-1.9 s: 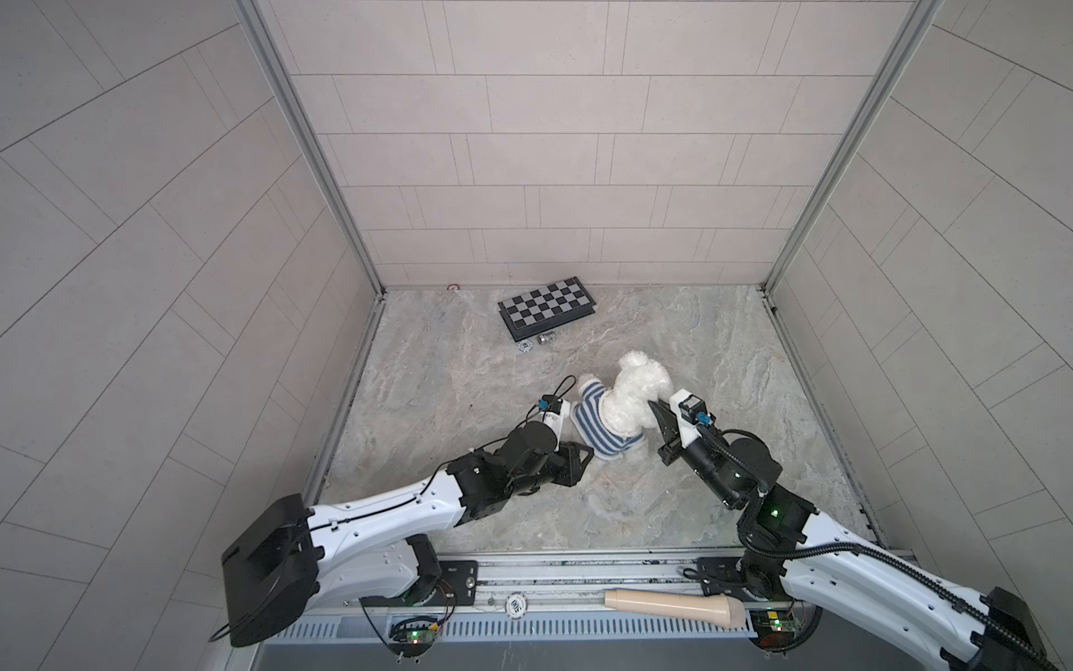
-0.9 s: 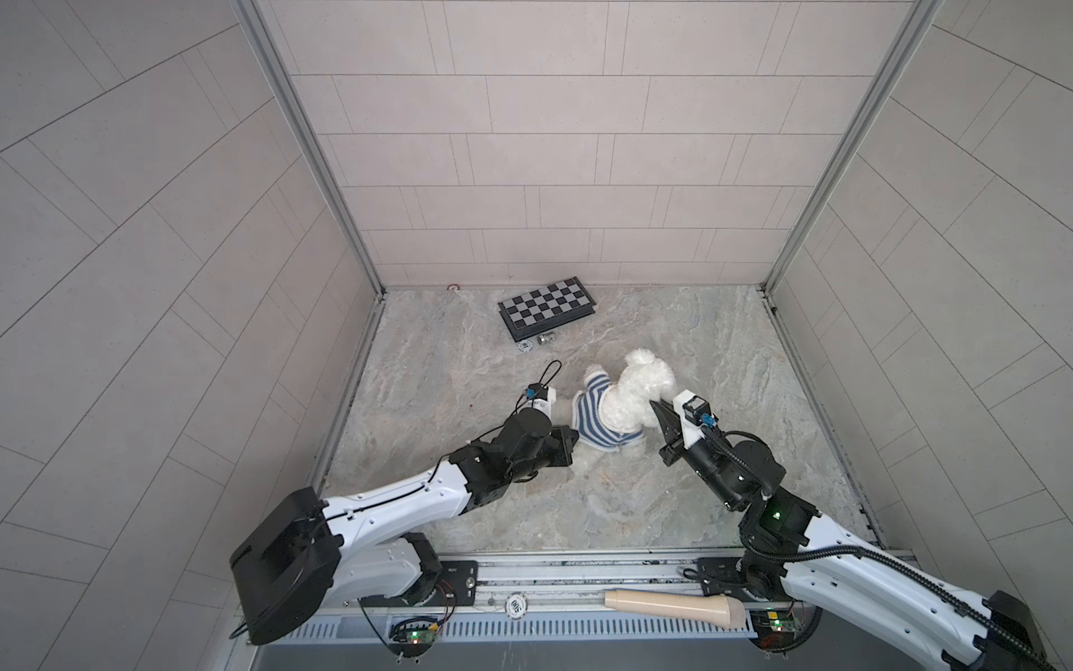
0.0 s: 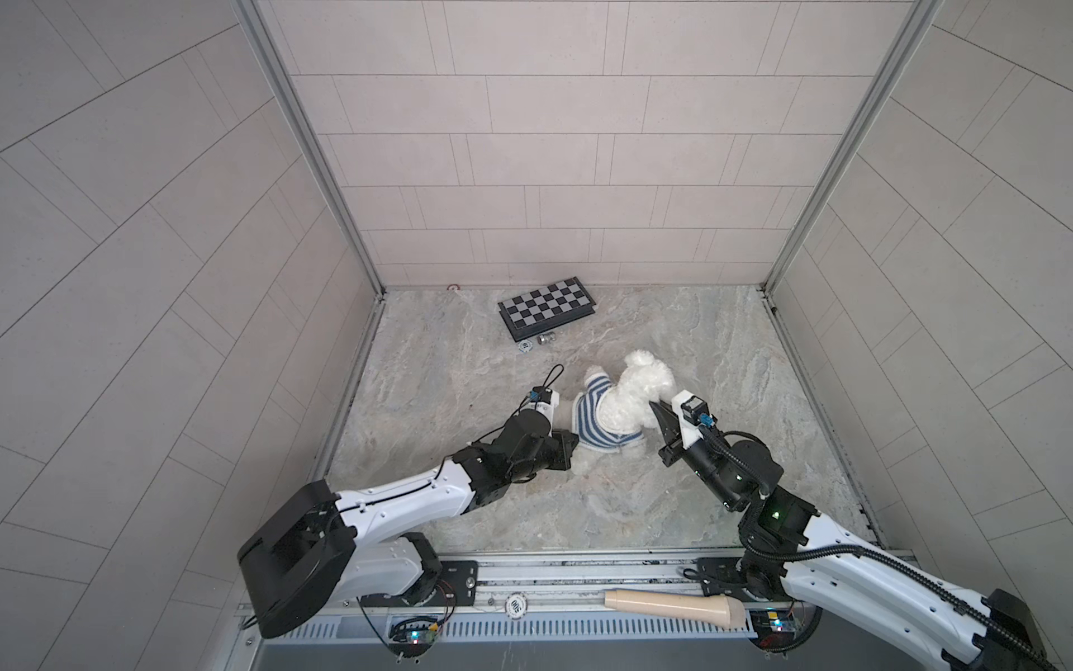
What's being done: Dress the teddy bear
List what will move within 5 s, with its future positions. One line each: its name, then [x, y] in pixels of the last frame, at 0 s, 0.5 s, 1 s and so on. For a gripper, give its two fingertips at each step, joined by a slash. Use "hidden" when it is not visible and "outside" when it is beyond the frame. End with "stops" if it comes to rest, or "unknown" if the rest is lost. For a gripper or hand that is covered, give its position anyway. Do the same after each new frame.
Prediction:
white teddy bear: [617, 409] [622, 405] [634, 398] [637, 396] [637, 396] [636, 396] [630, 397] [624, 399] [616, 403] [607, 407] [606, 408]
blue and white striped sweater: [600, 418] [608, 415] [618, 407] [622, 403] [622, 403] [621, 403] [615, 403] [609, 405] [602, 412] [596, 419] [593, 419]
left gripper: [580, 438]/[577, 433] [608, 452]/[600, 445] [618, 445]/[611, 438] [621, 437]/[616, 432] [624, 433]/[619, 428] [617, 434]/[612, 429] [603, 432]/[599, 427] [594, 430]/[590, 425] [585, 423]/[582, 417] [577, 416]/[574, 410] [567, 420]/[565, 416]
right gripper: [647, 401]/[659, 398] [654, 397]/[666, 394] [667, 391]/[680, 390] [672, 391]/[684, 391] [672, 391]/[684, 391] [671, 391]/[683, 393] [665, 394]/[677, 395] [657, 396]/[669, 396] [647, 397]/[659, 395] [638, 398]/[649, 394] [636, 398]/[647, 394]

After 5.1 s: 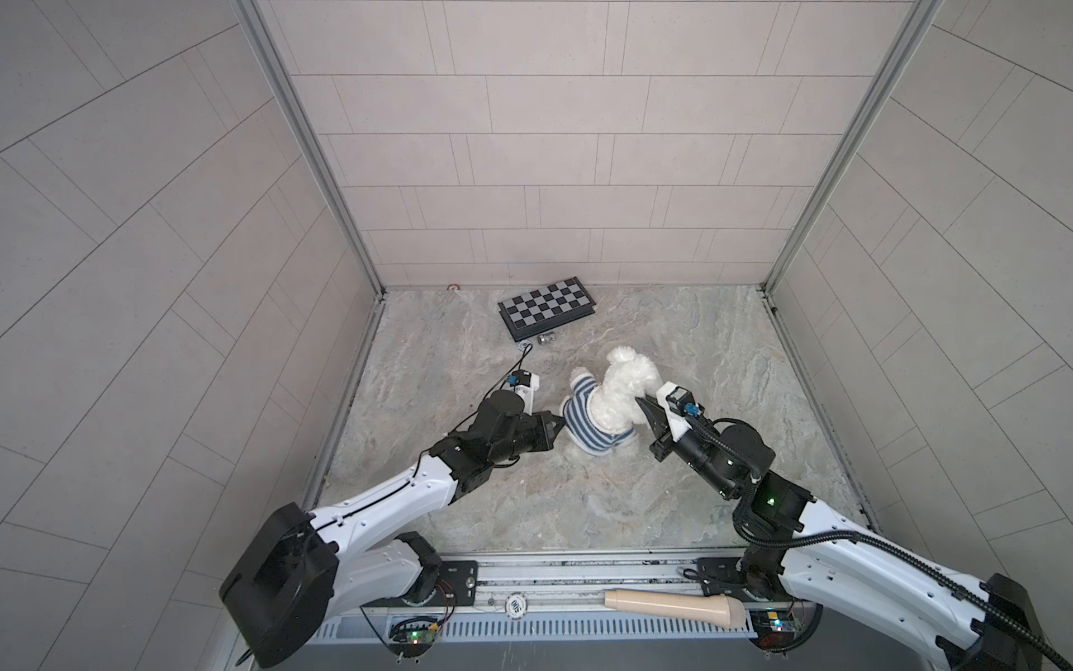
white teddy bear: [605, 408] [604, 409] [597, 413] [600, 410] [597, 414] [593, 418] [589, 422] [586, 425] [582, 426] [568, 426] [524, 418]
blue and white striped sweater: [592, 419] [588, 421] [583, 424] [588, 423] [586, 429] [583, 435] [580, 438] [578, 442] [577, 443] [562, 439] [524, 418]
left gripper: [565, 421]/[563, 418] [555, 424]/[553, 421] [555, 424]/[552, 419] [552, 429]/[547, 423] [553, 418]/[554, 408] [556, 407]/[561, 395] [559, 404]/[563, 392] [561, 401]/[564, 390] [557, 399]/[559, 394] [540, 400]/[541, 395] [506, 404]/[505, 397]

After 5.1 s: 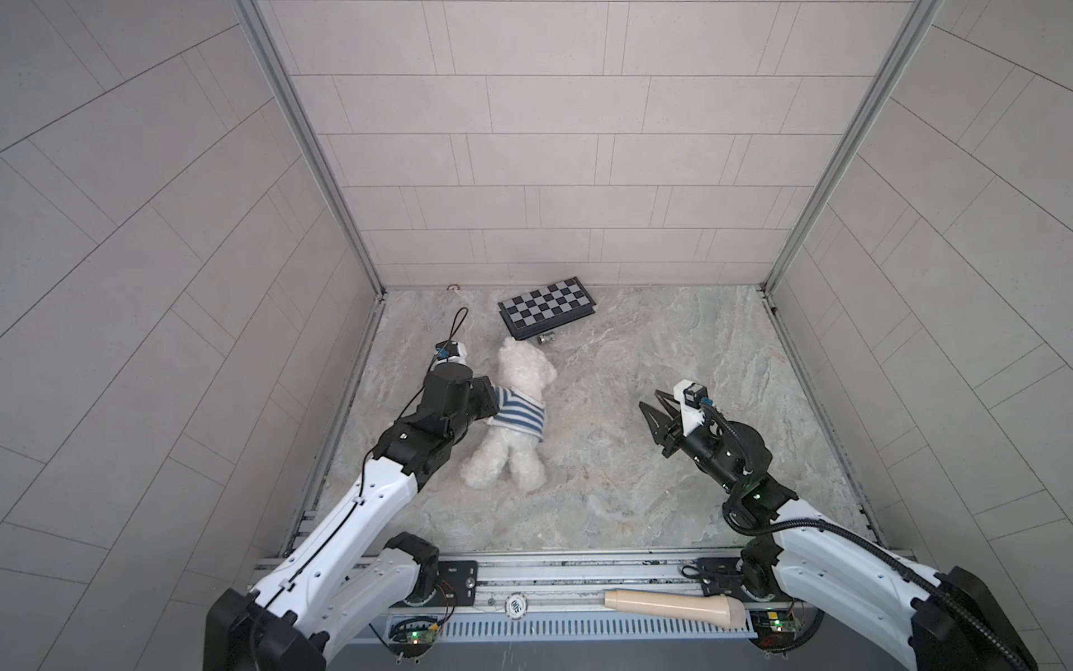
white teddy bear: [515, 416] [483, 409] hidden [537, 462] [538, 464] [545, 465] [575, 459] [588, 450] stops
blue and white striped sweater: [516, 414] hidden hidden [540, 465] [543, 467] [549, 466] [576, 454] [588, 443] stops
left gripper: [500, 404]/[498, 398] [515, 408]/[510, 403] [560, 431]/[555, 426] [569, 455]/[564, 447] [556, 457]/[557, 435] [555, 480]/[561, 461] [587, 477]/[596, 465] [596, 470]/[606, 455] [561, 465]/[557, 448] [508, 401]/[444, 406] [473, 393]/[417, 400]
right gripper: [639, 403]/[655, 391] [646, 403]/[662, 393] [657, 399]/[674, 391] [661, 399]/[679, 391] [660, 400]/[678, 391] [659, 401]/[676, 392] [659, 399]/[677, 391] [667, 398]/[687, 392] [674, 400]/[706, 395] [692, 394]/[738, 393] [703, 390]/[749, 391]

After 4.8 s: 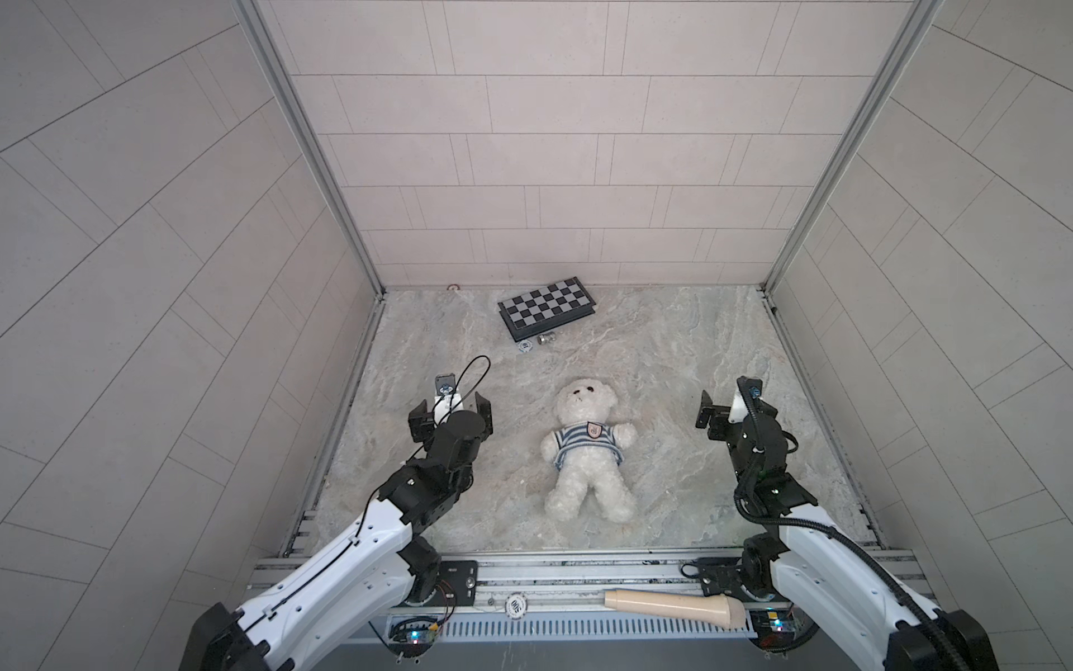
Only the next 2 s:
left gripper: [478, 393]/[421, 401] [467, 393]/[412, 400] [463, 381]/[411, 388] [458, 368]/[410, 376] [458, 366]/[411, 374]

